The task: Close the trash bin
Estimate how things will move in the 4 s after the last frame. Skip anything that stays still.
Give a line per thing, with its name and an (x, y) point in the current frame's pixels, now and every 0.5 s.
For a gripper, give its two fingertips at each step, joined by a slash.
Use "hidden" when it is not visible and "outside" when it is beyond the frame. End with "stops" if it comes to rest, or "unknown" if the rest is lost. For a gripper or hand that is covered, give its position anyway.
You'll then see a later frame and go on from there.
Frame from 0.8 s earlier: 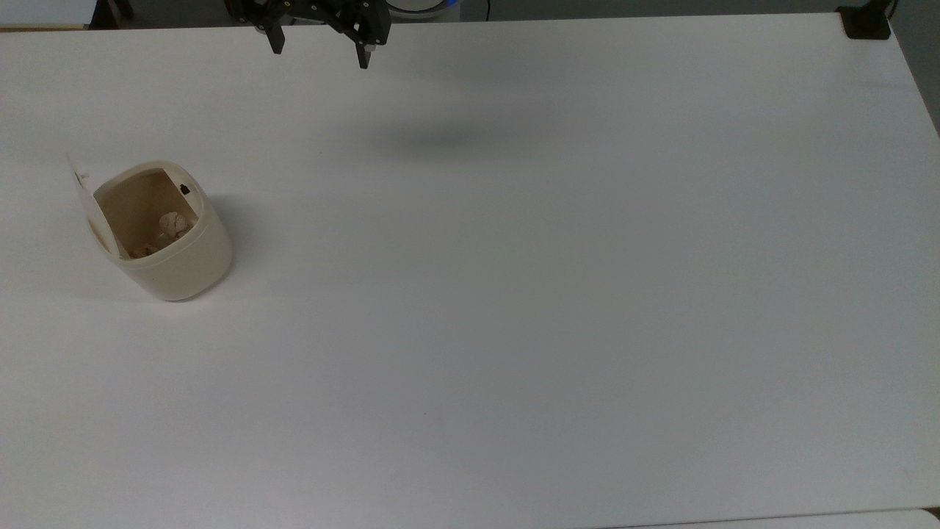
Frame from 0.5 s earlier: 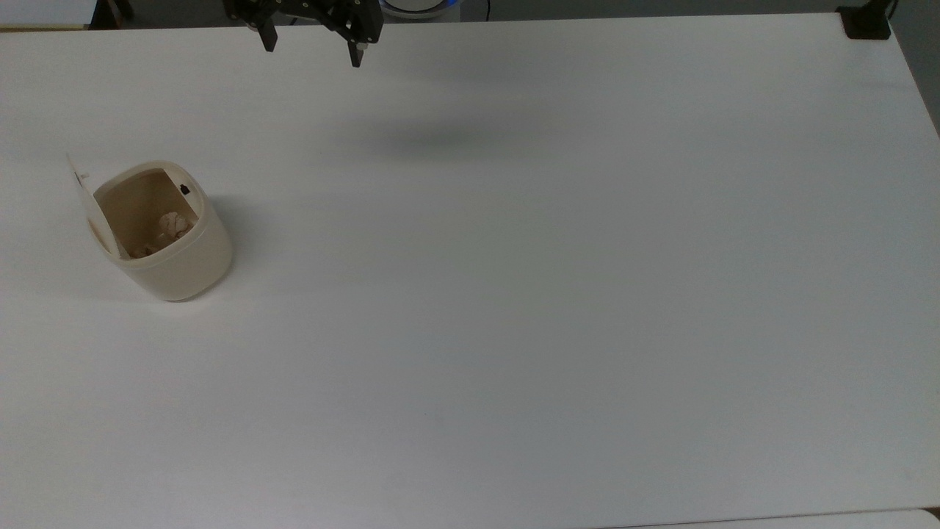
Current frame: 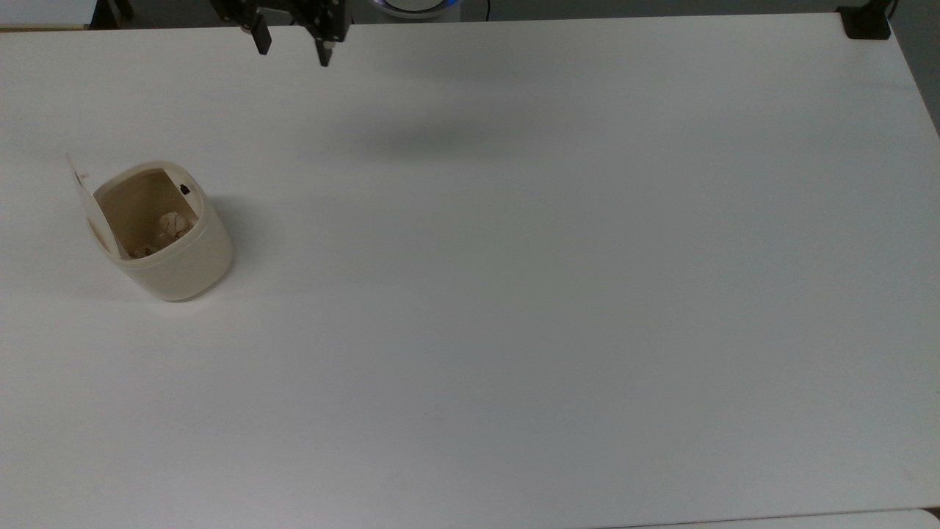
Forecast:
cream trash bin lid: (97, 210) (97, 210) (97, 210) (97, 210) (107, 210) (130, 210) (143, 213) stops
gripper: (267, 55)/(327, 67) (159, 101)/(162, 103) (56, 174)/(56, 174) (38, 189)/(38, 190) (90, 190)/(91, 190) (136, 194)/(137, 194) (171, 212)/(171, 212) (172, 212)/(172, 212) (157, 197)/(172, 207)

